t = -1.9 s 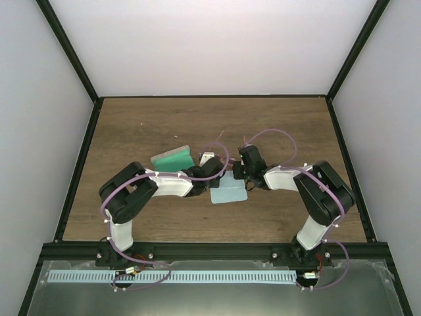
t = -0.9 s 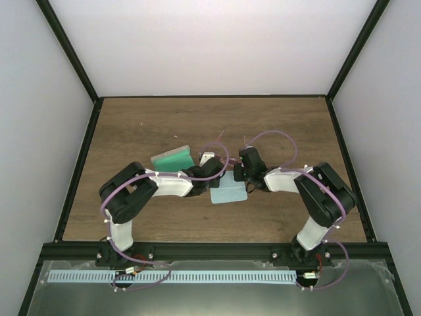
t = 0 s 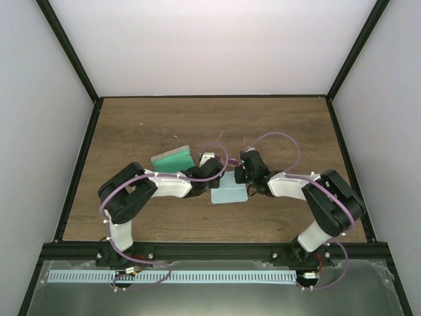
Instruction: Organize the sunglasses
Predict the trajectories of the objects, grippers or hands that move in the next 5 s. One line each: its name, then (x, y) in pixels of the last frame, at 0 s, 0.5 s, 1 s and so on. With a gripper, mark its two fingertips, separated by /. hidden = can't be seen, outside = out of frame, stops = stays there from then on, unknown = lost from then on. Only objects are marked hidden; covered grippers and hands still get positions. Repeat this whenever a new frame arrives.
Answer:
robot's left gripper: (211, 174)/(212, 174) (211, 175)/(212, 175) (213, 175)/(213, 175) (211, 177)/(211, 177) (213, 177)/(213, 177) (214, 178)/(214, 178) (212, 179)/(213, 179) (213, 181)/(214, 181) stops
robot's right gripper: (239, 170)/(239, 170) (239, 169)/(239, 169) (239, 170)/(239, 170) (239, 172)/(239, 172) (241, 173)/(241, 173) (242, 176)/(242, 176) (243, 177)/(243, 177) (243, 178)/(243, 178) (242, 179)/(242, 179) (243, 180)/(243, 180) (243, 182)/(243, 182)

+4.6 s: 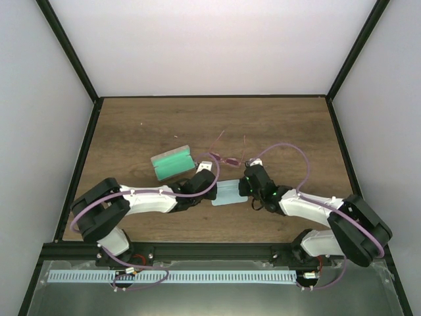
robot's left gripper: (213, 183)/(213, 183) (214, 183)/(214, 183) (214, 185)/(215, 185) (214, 188)/(214, 189) (213, 189)/(214, 189) (213, 189)/(214, 190) (213, 191)/(214, 191) (215, 193)/(215, 193) (213, 195)/(213, 196) (209, 194)/(213, 195) (206, 191)/(214, 192)
robot's right gripper: (243, 180)/(243, 180) (244, 182)/(244, 182) (245, 182)/(245, 182) (245, 183)/(245, 183) (245, 186)/(245, 186) (245, 187)/(245, 187) (244, 190)/(244, 190) (245, 190)/(245, 190) (245, 190)/(245, 190) (244, 190)/(248, 190) (241, 188)/(252, 188)

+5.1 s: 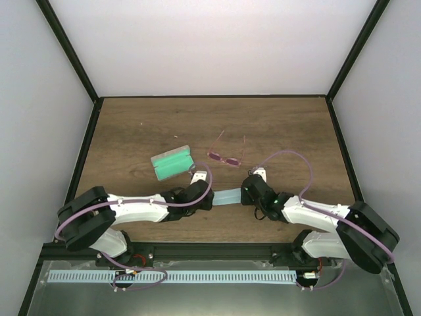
robot's left gripper: (205, 193)/(214, 194) (211, 197)/(219, 198) (213, 198)/(216, 199) (213, 198)/(213, 198) (211, 198)/(211, 198) (210, 196)/(211, 196) (204, 192)/(212, 193) (207, 182)/(213, 183) (209, 185)/(215, 185) stops
robot's right gripper: (242, 189)/(253, 189) (242, 191)/(251, 191) (238, 192)/(247, 192) (240, 192)/(243, 192) (242, 189)/(242, 189) (239, 191)/(245, 191) (238, 189)/(244, 189) (228, 188)/(232, 188) (225, 189)/(228, 189) (225, 192)/(228, 192) (225, 196)/(228, 195)

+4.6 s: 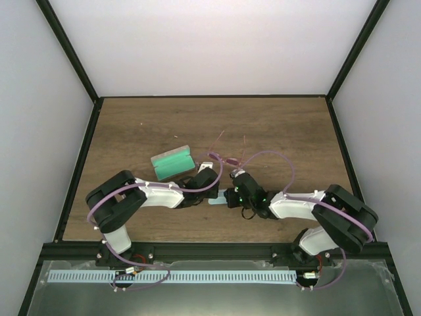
robot's left gripper: (211, 185)/(216, 185) (212, 184)/(217, 184) (212, 184)/(217, 184) (210, 185)/(216, 185) (207, 185)/(213, 185) (208, 201)/(214, 202) (210, 199)/(215, 200) (205, 201)/(211, 202) (206, 203)/(212, 204) (211, 204)/(216, 205) (212, 204)/(213, 204)
robot's right gripper: (225, 194)/(228, 193) (225, 197)/(229, 197) (226, 195)/(230, 194) (231, 198)/(236, 197) (230, 193)/(237, 192) (237, 200)/(245, 199) (237, 199)/(244, 198) stops

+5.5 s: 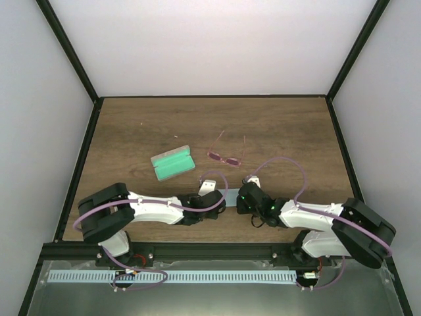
robot's left gripper: (211, 203)/(212, 204) (211, 203)/(212, 203) (211, 203)/(212, 203) (210, 201)/(211, 201) (209, 197)/(211, 197) (210, 202)/(212, 202) (211, 201)/(214, 202) (212, 201)/(212, 201) (210, 197)/(211, 198) (209, 194)/(210, 194) (209, 193)/(210, 193)
robot's right gripper: (238, 199)/(243, 199) (238, 201)/(244, 201) (239, 199)/(241, 199) (242, 201)/(242, 201) (240, 196)/(240, 196) (240, 196)/(240, 196) (240, 196)/(240, 196) (239, 196)/(239, 196) (239, 196)/(239, 196) stops

